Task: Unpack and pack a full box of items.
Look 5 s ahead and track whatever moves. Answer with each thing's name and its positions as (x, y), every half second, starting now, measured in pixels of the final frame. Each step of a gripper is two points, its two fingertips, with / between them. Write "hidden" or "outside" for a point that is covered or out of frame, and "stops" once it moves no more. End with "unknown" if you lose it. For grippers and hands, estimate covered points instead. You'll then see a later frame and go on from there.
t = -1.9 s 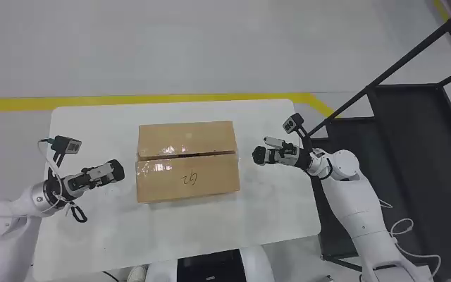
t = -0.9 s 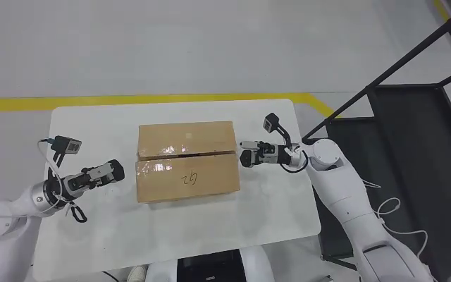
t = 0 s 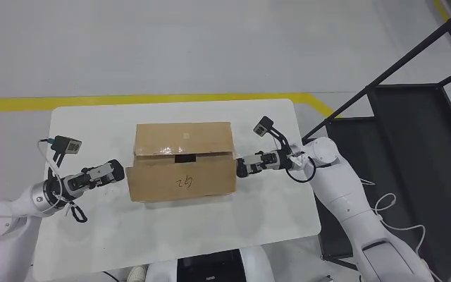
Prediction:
brown cardboard box: (183, 162) (175, 161) (174, 162) (172, 164) (171, 171) (170, 178) (171, 177) (172, 175) (173, 174) (172, 174) (172, 170)
robot's right gripper: (245, 160)/(234, 169) (247, 167)/(228, 177) (235, 188)/(225, 192) (227, 188)/(214, 187) (217, 214)/(206, 212) (201, 241)/(201, 225) (190, 250)/(202, 222) (191, 227)/(209, 203) (207, 187)/(208, 184) (208, 134)/(210, 149) (204, 110)/(202, 123)

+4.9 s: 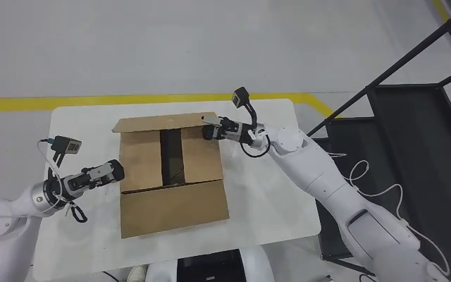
brown cardboard box: (172, 173) (171, 161) (172, 164) (171, 168) (170, 162) (170, 161) (170, 161) (180, 162) (186, 163) (184, 163) (181, 163)
robot's left gripper: (126, 167)/(110, 168) (126, 167)/(110, 168) (126, 167)/(110, 168) (126, 167)/(110, 168) (126, 167)/(110, 168) (105, 155)/(93, 156) (111, 152)/(117, 150) (142, 159)/(150, 159) (111, 148)/(111, 147) (74, 153)/(58, 156) (75, 157)/(52, 161)
robot's right gripper: (204, 117)/(203, 131) (199, 82)/(203, 92) (187, 83)/(204, 93) (183, 97)/(206, 103) (182, 89)/(197, 98) (181, 134)/(185, 145) (190, 158)/(194, 167) (196, 158)/(200, 168) (183, 151)/(198, 159) (155, 171)/(179, 171) (120, 189)/(141, 182)

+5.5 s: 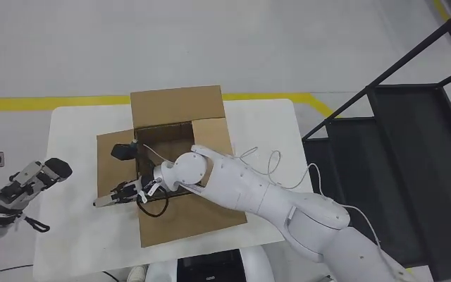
robot's left gripper: (69, 161)/(35, 166) (109, 161)/(89, 152) (124, 164)/(120, 152) (130, 165)/(126, 153) (125, 160)/(114, 165) (179, 168)/(186, 179) (193, 148)/(207, 139) (201, 150)/(215, 135) (218, 149)/(221, 136) (241, 149)/(250, 137) (242, 136)/(252, 125)
robot's right gripper: (94, 205)/(125, 192) (95, 203)/(122, 191) (133, 190)/(145, 182) (165, 182)/(167, 178) (187, 168)/(185, 169) (231, 148)/(223, 154) (255, 147)/(243, 156) (262, 155)/(248, 161) (253, 171)/(240, 172) (253, 183)/(238, 181) (254, 159)/(252, 163)

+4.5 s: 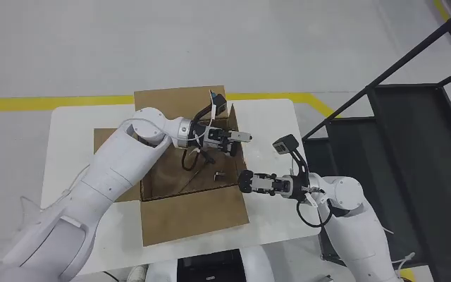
robot's left gripper: (241, 149)/(250, 137) (242, 136)/(252, 125) (197, 140)/(200, 133) (145, 159)/(134, 155) (110, 152)/(81, 146) (102, 153)/(72, 147) stops
robot's right gripper: (253, 183)/(238, 181) (254, 159)/(252, 163) (245, 148)/(257, 156) (235, 152)/(249, 160) (205, 159)/(227, 149) (180, 167)/(213, 147) (179, 168)/(212, 147) (179, 165)/(212, 144) (174, 166)/(208, 149) (170, 158)/(207, 150) (183, 152)/(221, 150)

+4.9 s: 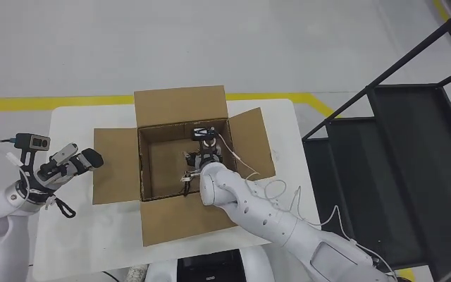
robot's right gripper: (181, 153)/(218, 151) (180, 150)/(217, 147) (174, 153)/(211, 147) (184, 150)/(222, 147) (184, 149)/(219, 146) (184, 145)/(219, 141) (181, 142)/(217, 139) (180, 143)/(217, 140) (180, 143)/(217, 140) (180, 143)/(217, 140) (192, 143)/(227, 143)

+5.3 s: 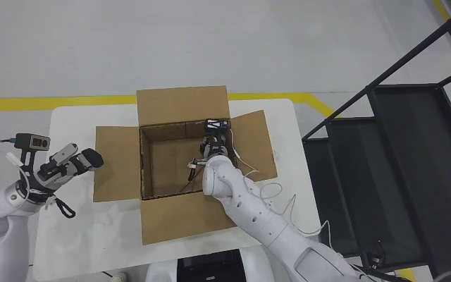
robot's right gripper: (202, 138)/(221, 140) (207, 141)/(218, 142) (208, 140)/(216, 142) (208, 139)/(216, 141) (206, 137)/(215, 140) (206, 137)/(215, 140) (197, 134)/(209, 136) (197, 132)/(208, 133) (197, 135)/(205, 135) (191, 135)/(202, 134) (201, 140)/(214, 140)

